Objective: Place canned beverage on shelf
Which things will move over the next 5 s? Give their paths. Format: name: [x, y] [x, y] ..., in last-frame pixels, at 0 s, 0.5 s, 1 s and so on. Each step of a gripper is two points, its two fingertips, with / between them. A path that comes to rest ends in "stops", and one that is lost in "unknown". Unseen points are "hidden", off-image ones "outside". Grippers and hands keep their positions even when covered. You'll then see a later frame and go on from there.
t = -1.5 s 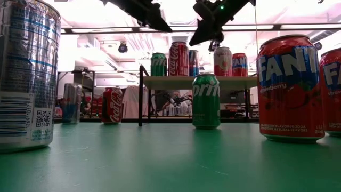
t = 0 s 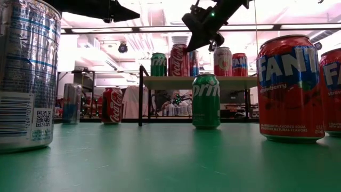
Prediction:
robot's left gripper: [139, 16]/[139, 16] [139, 16]/[139, 16] [139, 16]/[139, 16] [139, 16]/[139, 16] [139, 17]/[139, 17] [139, 18]/[139, 18] [139, 18]/[139, 18] [139, 18]/[139, 18] [139, 20]/[139, 20] [140, 7]/[140, 7] outside
robot's right gripper: [188, 51]/[188, 51] [186, 51]/[186, 51] [183, 56]/[183, 56] [179, 57]/[179, 57] [179, 57]/[179, 57] [181, 61]/[181, 61] [181, 56]/[181, 56] [184, 39]/[184, 39] [200, 28]/[200, 28] [209, 26]/[209, 26] [229, 29]/[229, 29]

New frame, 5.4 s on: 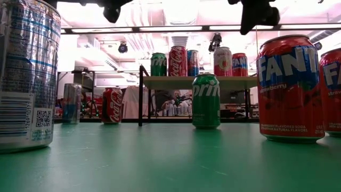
red strawberry Fanta can: [337, 92] [337, 92] [337, 92] [337, 92] [337, 92] [337, 92] [337, 91] [336, 91] [335, 82] [303, 41] [255, 23]
robot's right gripper: [243, 34]/[243, 34] [305, 21]/[305, 21] outside outside [335, 20]/outside [335, 33]/outside outside outside outside [292, 40]/[308, 43] [240, 9]/[254, 20]

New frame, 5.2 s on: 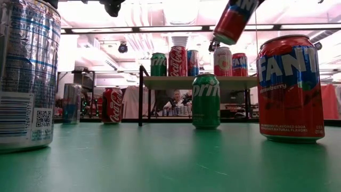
red strawberry Fanta can: [235, 18] [220, 20] [218, 24] [218, 24] [216, 24] [213, 22] [203, 11] [171, 2] [170, 1] [170, 0] [175, 0]
robot's left gripper: outside outside [188, 16]/[192, 11] [203, 29]/[211, 26] [210, 34]/[218, 32] [207, 36]/[214, 35] [198, 20]/[205, 17] outside stops
robot's right gripper: [233, 6]/[245, 18] [218, 10]/[227, 20] [216, 15]/[225, 24] [215, 14]/[224, 24] [214, 13]/[224, 24] [210, 7]/[221, 21] outside outside outside outside outside

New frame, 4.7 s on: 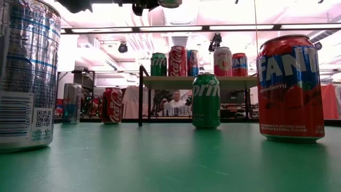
red strawberry Fanta can: [170, 0] [178, 1] [217, 11] [245, 28] [251, 49] [249, 57] stops
robot's right gripper: outside outside outside [240, 21]/[252, 26] [240, 41]/[253, 43] [239, 51]/[253, 51] [240, 54]/[255, 54] [239, 54]/[256, 54] [238, 49]/[256, 49] [228, 24]/[245, 26] [210, 10]/[216, 19]

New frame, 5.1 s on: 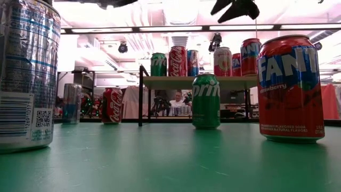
robot's left gripper: outside outside outside/[134, 2] [123, 7]/[131, 14] [118, 8]/[126, 15] stops
robot's right gripper: [211, 16]/[218, 22] [245, 28]/[245, 28] [263, 32]/[263, 32] [262, 39]/[262, 39] [260, 39]/[260, 39] [258, 41]/[258, 41] [256, 43]/[256, 43] [253, 46]/[253, 46] stops

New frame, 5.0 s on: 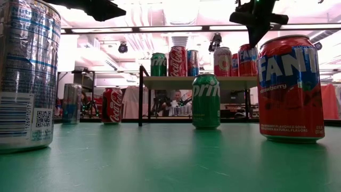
robot's left gripper: [118, 7]/[125, 13] [118, 7]/[125, 13] [118, 7]/[125, 13] [118, 7]/[125, 13] [122, 7]/[128, 13] [130, 8]/[136, 12] [135, 12]/[140, 18] [136, 13]/[141, 19] [135, 27]/[137, 29] [124, 15]/outside outside
robot's right gripper: [251, 48]/[251, 48] [248, 48]/[248, 48] [248, 50]/[248, 50] [247, 53]/[247, 53] [239, 48]/[239, 48] [220, 41]/[220, 41] [207, 54]/[207, 54] [206, 52]/[206, 52] [206, 52]/[206, 52] [205, 51]/[205, 51] [203, 48]/[203, 48]

